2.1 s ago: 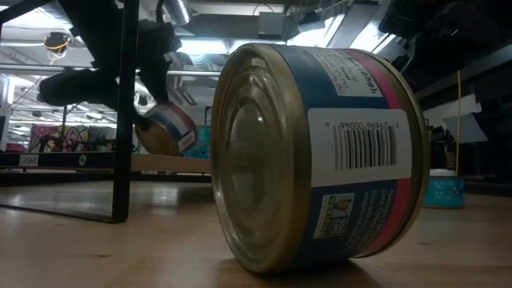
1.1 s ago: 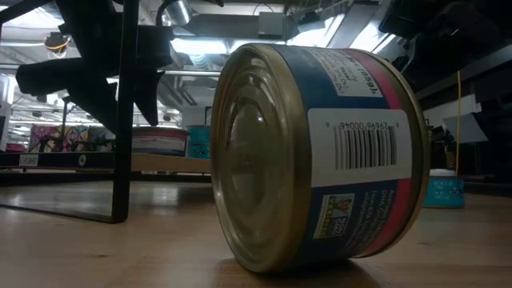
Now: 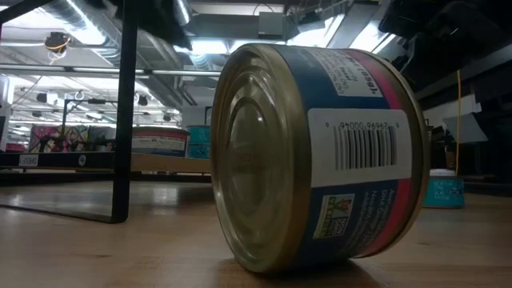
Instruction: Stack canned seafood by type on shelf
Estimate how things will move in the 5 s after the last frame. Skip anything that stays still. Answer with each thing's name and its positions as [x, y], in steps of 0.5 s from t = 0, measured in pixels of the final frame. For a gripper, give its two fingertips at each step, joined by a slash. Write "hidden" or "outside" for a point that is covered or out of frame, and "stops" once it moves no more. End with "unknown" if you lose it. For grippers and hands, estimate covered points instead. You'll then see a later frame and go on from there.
robot's left gripper: [195, 48]/[186, 45] outside outside outside outside [217, 2]/outside [216, 26]/[220, 12] [210, 42]/[216, 33] stops
robot's right gripper: [385, 92]/[374, 101] [385, 92]/[374, 101] [366, 37]/[354, 64] [364, 13]/[356, 45] [395, 54]/[385, 70] [370, 87]/[367, 96] [339, 122]/[348, 131] [339, 158]/[350, 166] [336, 169]/[348, 176] [331, 167]/[343, 175] [326, 165]/[338, 173]

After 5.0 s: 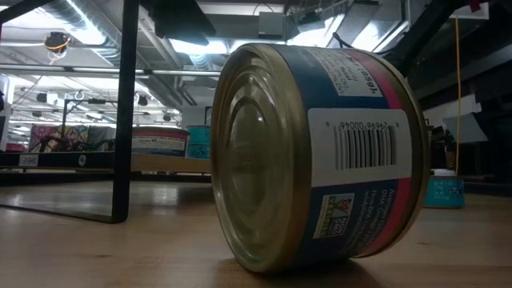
robot's right gripper: [326, 165]/[338, 173] [328, 169]/[337, 175] [332, 171]/[332, 171] [331, 171]/[332, 171] [330, 166]/[330, 166] [333, 166]/[333, 166] [333, 162]/[333, 162] [340, 145]/[340, 145] [342, 127]/[342, 127] [341, 105]/[341, 105] [339, 90]/[339, 90]

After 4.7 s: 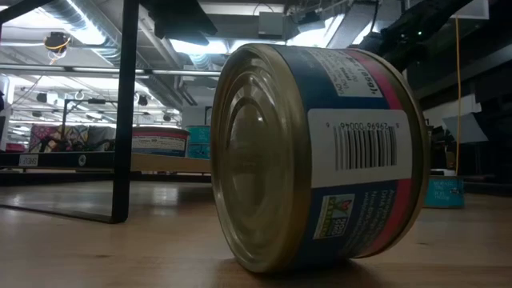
teal tuna can: hidden hidden hidden [278, 52] [269, 58] [251, 71] [234, 85] [233, 87] [231, 84] [225, 94] [219, 107]
robot's left gripper: [209, 44]/[216, 33] [209, 44]/[216, 33] [209, 44]/[216, 33] [209, 44]/[216, 35] [207, 50]/[214, 45] [205, 56]/[211, 54] [202, 59]/[209, 58] stops
robot's right gripper: [341, 98]/[341, 98] [334, 83]/[334, 83] [308, 59]/[308, 59] [294, 54]/[294, 54] [292, 53]/[292, 53] [269, 63]/[269, 63] [256, 83]/[256, 83] [257, 83]/[257, 83] [256, 80]/[256, 80] [238, 87]/[238, 87] [239, 98]/[239, 98]

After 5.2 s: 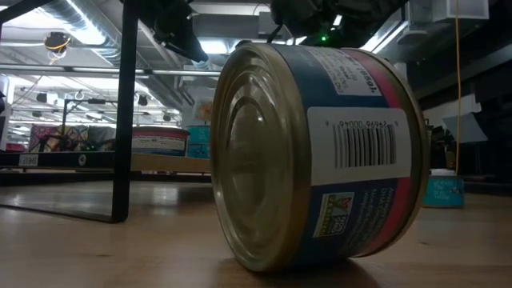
robot's left gripper: [201, 60]/[207, 60] [201, 61]/[207, 60] [201, 61]/[207, 60] [197, 65]/[202, 65] [196, 66]/[201, 65] [200, 45]/[199, 40] outside outside outside outside outside
robot's right gripper: [239, 105]/[239, 105] [235, 106]/[235, 106] [233, 103]/[236, 108] [234, 106]/[242, 115] [242, 94]/[249, 102] [262, 54]/[270, 62] [299, 31]/[305, 38] [320, 28]/[325, 34] [337, 46]/[341, 51] stops

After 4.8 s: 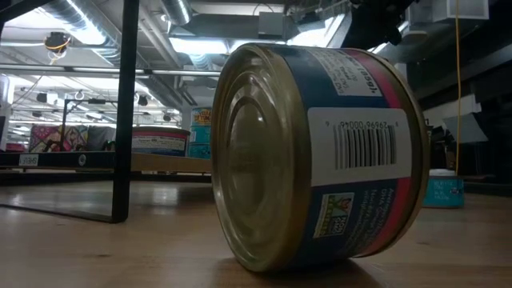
blue and pink salmon can: [318, 157] [318, 157] [318, 157] [318, 157] [318, 157] [318, 157] [318, 157] [320, 157] [325, 157] [341, 156] [378, 138]
robot's left gripper: outside outside outside outside outside outside [335, 13]/[238, 10] [339, 40]/[239, 48] [341, 82]/[241, 95] [334, 95]/[267, 106] [360, 87]/[314, 89]

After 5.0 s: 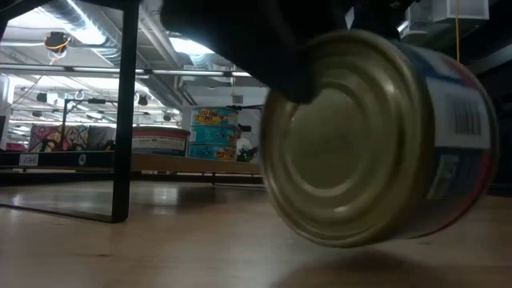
blue and pink salmon can: [378, 138] [401, 69] [322, 62] [292, 62] [226, 60] [220, 65] [179, 68] [161, 88] [172, 99] [167, 102] [169, 102]
robot's left gripper: [360, 87]/[314, 89] [383, 32]/[368, 42] [319, 31]/[303, 49] [291, 32]/[277, 48] [229, 35]/[213, 48] [222, 40]/[209, 52] [196, 24]/[189, 31] [159, 75]/[149, 87] [173, 78]/[164, 91] [170, 83]/[158, 94] [173, 85]/[158, 96]
robot's right gripper: [341, 46]/[344, 51] [354, 20]/[357, 27] [364, 6]/[366, 14] [364, 6]/[366, 14] [364, 6]/[366, 14] [367, 9]/[369, 17] [368, 11]/[370, 19] [369, 14]/[372, 21] stops

